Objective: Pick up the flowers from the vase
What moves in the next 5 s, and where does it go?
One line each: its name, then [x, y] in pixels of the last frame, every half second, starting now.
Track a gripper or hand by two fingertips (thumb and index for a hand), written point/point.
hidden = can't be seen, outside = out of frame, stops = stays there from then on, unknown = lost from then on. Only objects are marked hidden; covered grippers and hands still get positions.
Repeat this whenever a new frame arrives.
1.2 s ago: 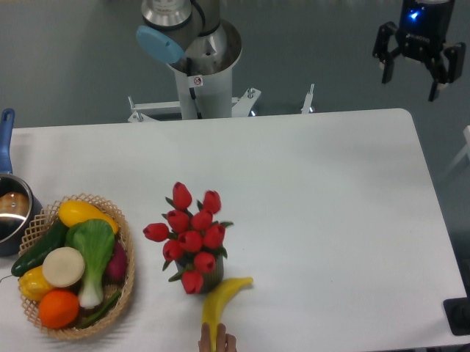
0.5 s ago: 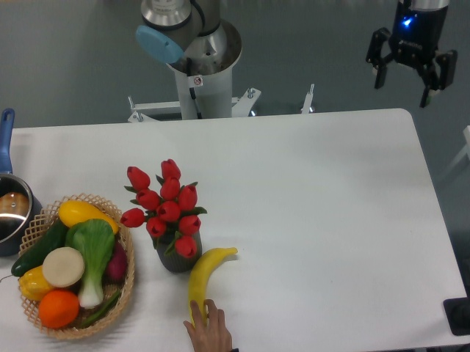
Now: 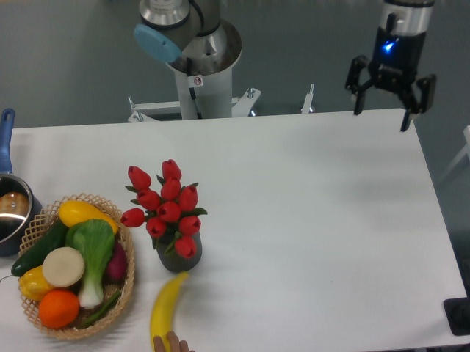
red tulip bouquet: [167, 212] [165, 203] [165, 202] [165, 202] [165, 202] stops
dark cylindrical vase: [176, 241] [175, 229] stops
yellow banana: [164, 313] [155, 309] [156, 303] [158, 304] stops
human hand: [149, 351]/[157, 337] [160, 332]/[171, 326] [173, 315]/[185, 304] outside outside outside outside outside outside outside outside
gripper: [406, 126]/[362, 112] [353, 163]/[309, 145] [294, 191]/[258, 166] [243, 211]/[212, 180] [210, 222]/[184, 187] [190, 222]/[166, 186] [182, 216]/[159, 179] [175, 218]/[153, 181] [190, 219]/[166, 183] [181, 223]/[158, 186] [177, 228]/[155, 191]

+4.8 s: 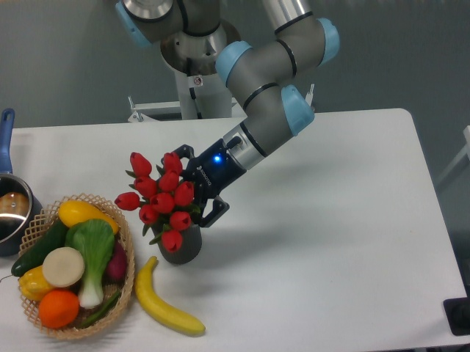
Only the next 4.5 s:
red tulip bouquet: [162, 204] [161, 203] [156, 202] [156, 196] [154, 183] [151, 165] [150, 147] [145, 117] [232, 99] [361, 94]
gripper: [177, 227]/[155, 189] [175, 228]/[154, 191] [168, 223]/[156, 202] [168, 220]/[158, 203] [164, 208]/[152, 190] [162, 193]/[149, 176] [163, 184]/[147, 165] [154, 155]/[136, 135] [234, 141]/[211, 125] [366, 127]/[340, 119]

